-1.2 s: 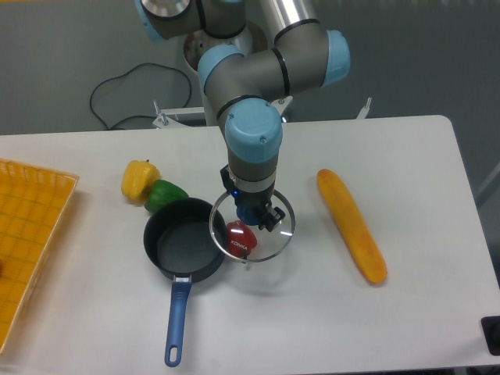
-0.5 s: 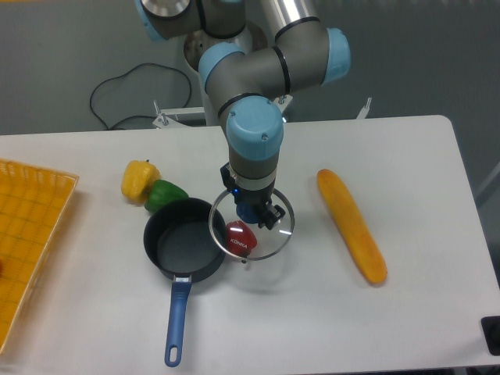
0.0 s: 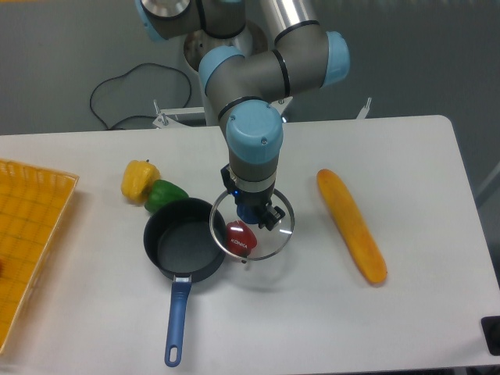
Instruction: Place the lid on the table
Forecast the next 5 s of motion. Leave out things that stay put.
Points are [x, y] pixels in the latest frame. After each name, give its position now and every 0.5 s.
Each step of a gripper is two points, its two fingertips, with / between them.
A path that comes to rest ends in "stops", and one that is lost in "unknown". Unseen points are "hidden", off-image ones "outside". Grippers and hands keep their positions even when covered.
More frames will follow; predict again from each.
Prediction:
glass lid with blue knob: [252, 224] [267, 222] [281, 221] [288, 221] [292, 222] [292, 222] [292, 223] [290, 223] [288, 223] [289, 225] [289, 227]
gripper: [260, 223]/[242, 204] [274, 222]/[257, 203] [293, 222]/[276, 203] [301, 223]/[284, 204] [302, 224]/[285, 206] [302, 225]/[285, 206] [302, 225]/[285, 207] [300, 226]/[284, 207] [299, 225]/[282, 207] [299, 225]/[282, 207] [300, 230]/[284, 212]

